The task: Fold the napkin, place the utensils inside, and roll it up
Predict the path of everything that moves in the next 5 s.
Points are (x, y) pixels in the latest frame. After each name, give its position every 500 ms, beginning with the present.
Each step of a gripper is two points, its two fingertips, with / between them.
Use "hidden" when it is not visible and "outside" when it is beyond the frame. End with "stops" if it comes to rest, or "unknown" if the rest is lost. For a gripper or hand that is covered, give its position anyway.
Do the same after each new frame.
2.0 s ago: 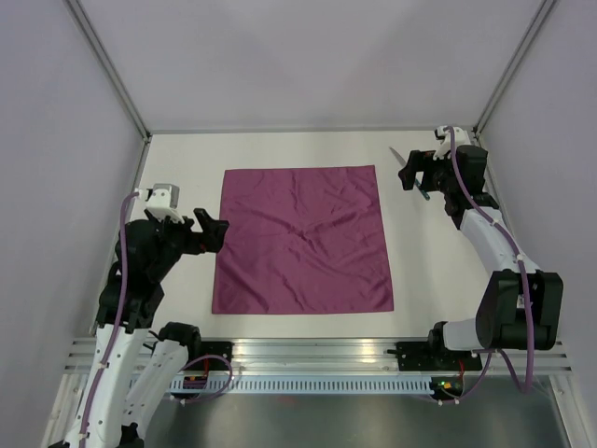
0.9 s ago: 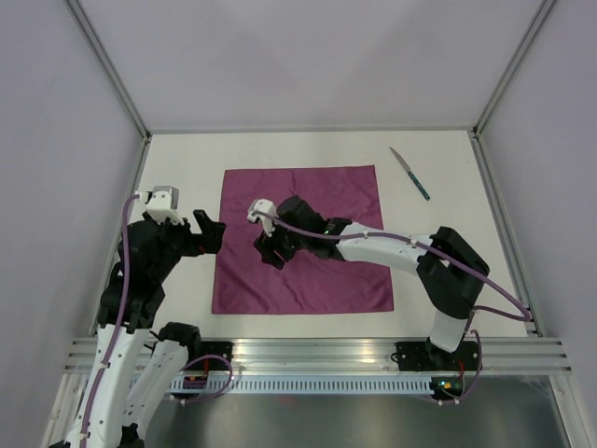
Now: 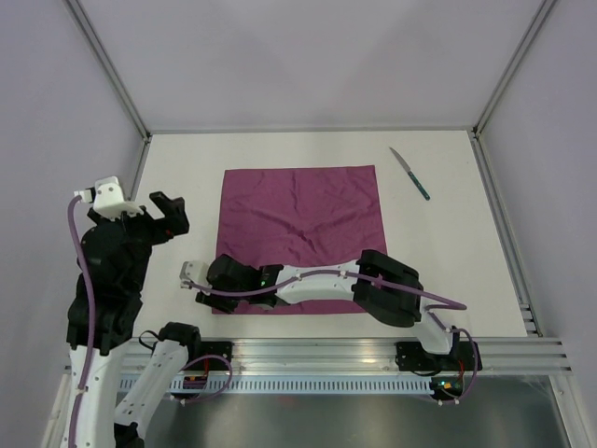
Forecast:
robot's left gripper: (144, 207)/(181, 198) (133, 201)/(172, 190) (134, 202)/(173, 192) (137, 202)/(176, 192) (141, 205)/(179, 195) (141, 205)/(179, 195) (141, 205)/(179, 195) (143, 204)/(181, 194) (143, 204)/(181, 194) (143, 204)/(181, 194) (131, 193)/(171, 182)
robot's right gripper: (211, 304)/(213, 293) (206, 312)/(210, 302) (205, 310)/(209, 298) (203, 305)/(209, 291) (209, 309)/(214, 296) (208, 311)/(213, 299) (208, 311)/(214, 299) (211, 313)/(217, 301) (212, 312)/(216, 303) (214, 305)/(214, 305) (188, 293)/(188, 293)

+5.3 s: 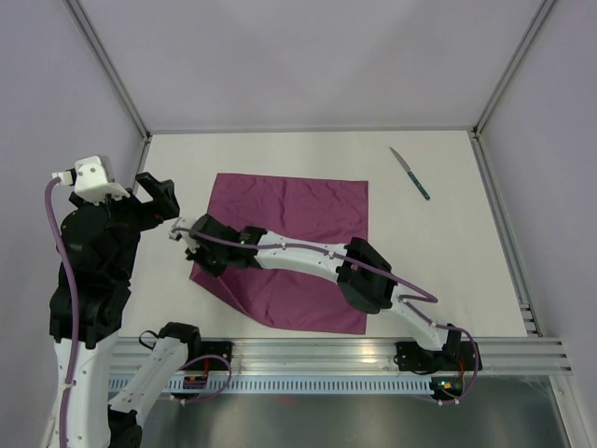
purple cloth napkin: (288, 250) (300, 241) (307, 236) (312, 232) (315, 230) stops
robot's left gripper: (131, 191)/(171, 180) (141, 189)/(179, 180) (154, 198)/(191, 191) (162, 207)/(198, 200) stops
robot's right gripper: (204, 268)/(204, 268) (265, 205)/(265, 205) (310, 197)/(310, 197) (334, 187)/(334, 187) (351, 181)/(351, 181) (358, 178)/(358, 178) (362, 179)/(362, 179) (362, 182)/(362, 182) (363, 180)/(363, 180) (364, 181)/(364, 181) (362, 182)/(370, 179)

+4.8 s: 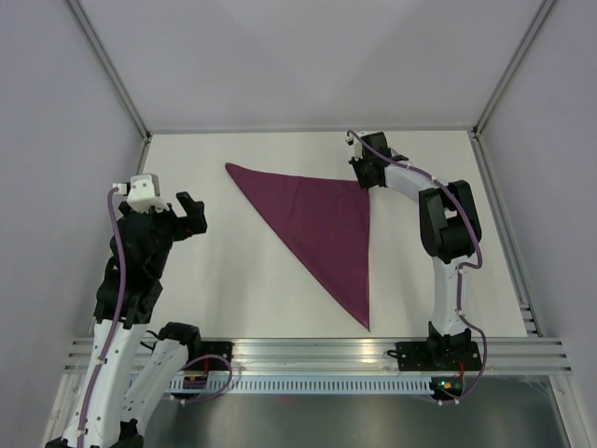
green-handled knife: (409, 174) (409, 174) (409, 174) (409, 174) (410, 173) (411, 172) (411, 177) (390, 182) (346, 188) (298, 219) (291, 232)
robot's right gripper: (365, 182)/(365, 181) (371, 172)/(383, 167) (424, 171)/(440, 166) (413, 177)/(426, 173) (414, 180)/(420, 177) (416, 179)/(419, 178) (419, 183)/(419, 183) (414, 176)/(414, 176) (354, 193)/(354, 193) (302, 228)/(302, 228) (299, 236)/(299, 236)

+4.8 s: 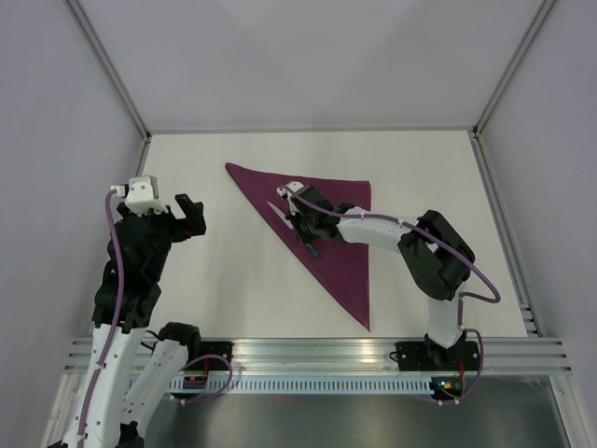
robot's left gripper: (165, 207)/(201, 203) (165, 208)/(200, 202) (165, 208)/(200, 202) (165, 207)/(200, 202) (166, 207)/(201, 202) (206, 200)/(234, 198) (294, 252)/(316, 274) (344, 295)/(356, 327) (361, 308)/(368, 337) (366, 316)/(370, 335) (368, 321)/(371, 334)
robot's right gripper: (300, 234)/(300, 234) (295, 241)/(295, 241) (294, 239)/(294, 239) (295, 240)/(295, 240) (291, 242)/(299, 237) (304, 200)/(317, 193) (405, 162)/(422, 159) (414, 181)/(428, 181) stops

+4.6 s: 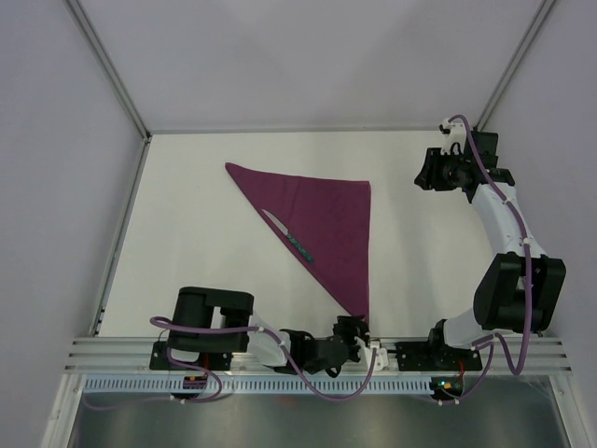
purple cloth napkin: (317, 229) (317, 229) (317, 229) (316, 227) (314, 221) (311, 215) (310, 214) stops
robot's left gripper: (367, 317)/(370, 335) (369, 321)/(371, 334) (369, 326)/(370, 326) (376, 306)/(376, 306) (340, 253)/(340, 253) (296, 221)/(296, 221) (279, 207)/(279, 207) (273, 206)/(273, 206) (274, 207)/(274, 207) (267, 203)/(276, 202) (229, 169)/(239, 163)

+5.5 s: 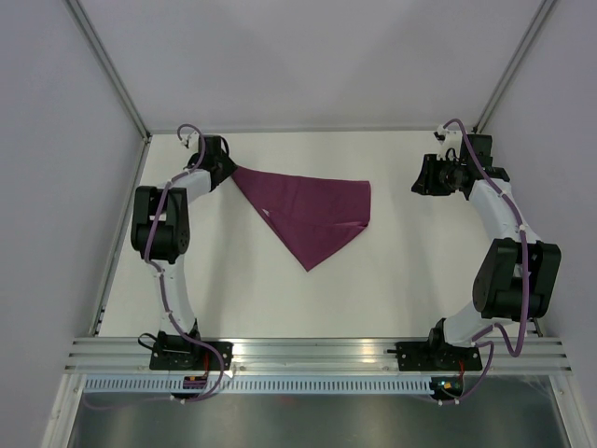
purple cloth napkin: (309, 211) (309, 211) (309, 211) (309, 212) (313, 215) (316, 216) (322, 219) (326, 220) (329, 222) (332, 225) (333, 227)
robot's left gripper: (223, 175)/(232, 167) (223, 175)/(232, 167) (227, 172)/(231, 168) (235, 170)/(235, 170) (242, 169)/(242, 169) (259, 181)/(259, 181) (288, 194)/(288, 194) (304, 214)/(304, 214) (310, 229)/(310, 229) (317, 249)/(317, 249) (320, 260)/(320, 260)

